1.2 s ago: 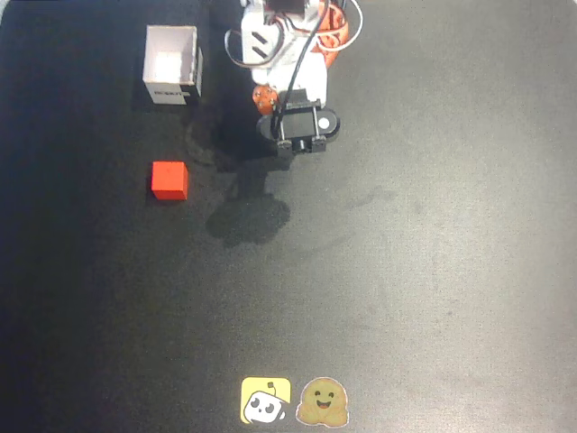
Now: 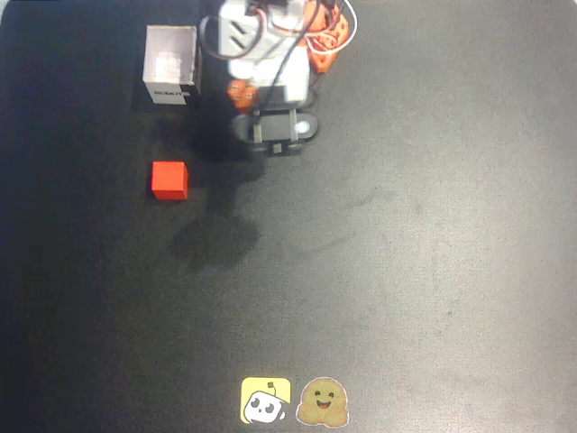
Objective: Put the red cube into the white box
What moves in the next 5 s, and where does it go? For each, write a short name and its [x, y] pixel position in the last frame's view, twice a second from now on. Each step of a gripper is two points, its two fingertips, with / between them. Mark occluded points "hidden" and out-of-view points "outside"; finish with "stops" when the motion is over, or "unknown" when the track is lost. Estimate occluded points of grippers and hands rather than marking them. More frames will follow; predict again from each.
red cube: [170, 180] [170, 180] [170, 180] [170, 180] [170, 180] [170, 180] [170, 180] [172, 177] [166, 137] [156, 69] [163, 36]
gripper: [259, 153]/[259, 153] [181, 170]/[181, 170] [150, 184]/[154, 177] [169, 193]/[181, 164] [174, 195]/[178, 165] [173, 208]/[176, 179] [175, 206]/[178, 182] [176, 200]/[178, 183] [161, 158]/[170, 142] [133, 52]/[152, 45] [153, 39]/[172, 34]

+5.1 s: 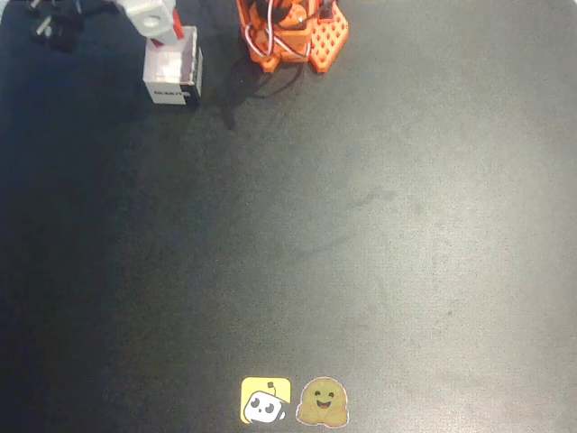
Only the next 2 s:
red cube: [165, 29] [173, 48] [179, 61] stops
gripper: [152, 37]/[171, 32] [153, 39]/[184, 30] [131, 135]/[131, 135] [266, 203]/[266, 203] [283, 182]/[283, 181]

